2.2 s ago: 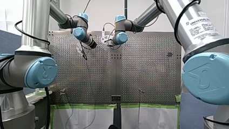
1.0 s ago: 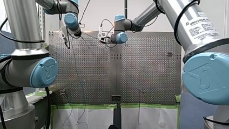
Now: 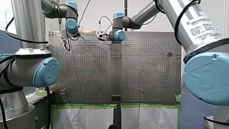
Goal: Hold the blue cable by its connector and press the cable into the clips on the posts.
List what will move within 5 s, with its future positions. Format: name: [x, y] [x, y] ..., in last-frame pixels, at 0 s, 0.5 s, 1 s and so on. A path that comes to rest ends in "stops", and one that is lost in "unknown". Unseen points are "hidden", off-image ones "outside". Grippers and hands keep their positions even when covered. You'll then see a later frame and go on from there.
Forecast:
blue cable: [77, 78] [76, 79] [75, 79] [74, 80] stops
robot's right gripper: [99, 37] [99, 36] [98, 36] [98, 36] [98, 35] [99, 36] [100, 35] [102, 35] [105, 36] [105, 39] [105, 39]

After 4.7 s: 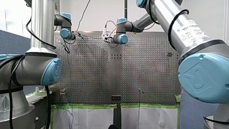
blue cable: [72, 80] [73, 80] [75, 81] [78, 81] [79, 80] stops
robot's left gripper: [73, 37] [72, 38] [71, 40] [73, 42] [72, 37] [74, 34] [77, 32] [78, 34] [77, 34] [78, 33] [84, 34]

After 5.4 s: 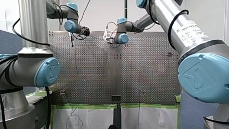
blue cable: [79, 78] [79, 78] [79, 78] [79, 79] [79, 79] [79, 79] [78, 79] [78, 81] [79, 83] [81, 84] [82, 84]
robot's left gripper: [89, 32] [94, 37] [90, 36] [88, 35] [88, 35] [86, 36] [87, 37] [91, 46] [92, 52] [95, 61] [98, 66]
robot's right gripper: [108, 41] [110, 41] [110, 41] [109, 41] [109, 41] [109, 41] [109, 42] [111, 49] [114, 56] [115, 62] [119, 76]

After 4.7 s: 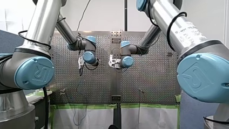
blue cable: [82, 84] [82, 84] [87, 85] [88, 84] [88, 83] [90, 82] [92, 81] [92, 80] [92, 79] stops
robot's left gripper: [96, 63] [100, 68] [103, 75] [106, 82] [109, 89] [113, 96] [116, 102] [120, 99] [124, 98] [128, 99] [129, 95]
robot's right gripper: [117, 66] [121, 80] [126, 92] [131, 97] [136, 103] [140, 104] [144, 95] [150, 96] [155, 98] [154, 97] [158, 98]

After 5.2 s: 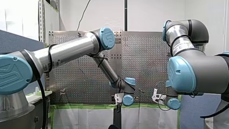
robot's left gripper: [131, 95] [134, 100] [137, 94] [136, 93] [135, 93] [134, 92] [133, 97] [131, 99] [131, 95] [131, 92] [131, 93]
robot's right gripper: [161, 98] [162, 96] [163, 94] [162, 93] [162, 93] [161, 93] [161, 94] [161, 93] [163, 91] [165, 90] [166, 91]

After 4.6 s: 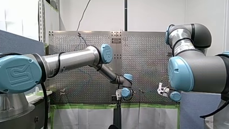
blue cable: [92, 76] [92, 76] [93, 75] [95, 74] [96, 74] stops
robot's left gripper: [131, 92] [130, 93] [132, 89] [140, 91] [141, 89] [139, 101] [142, 97] [142, 95] stops

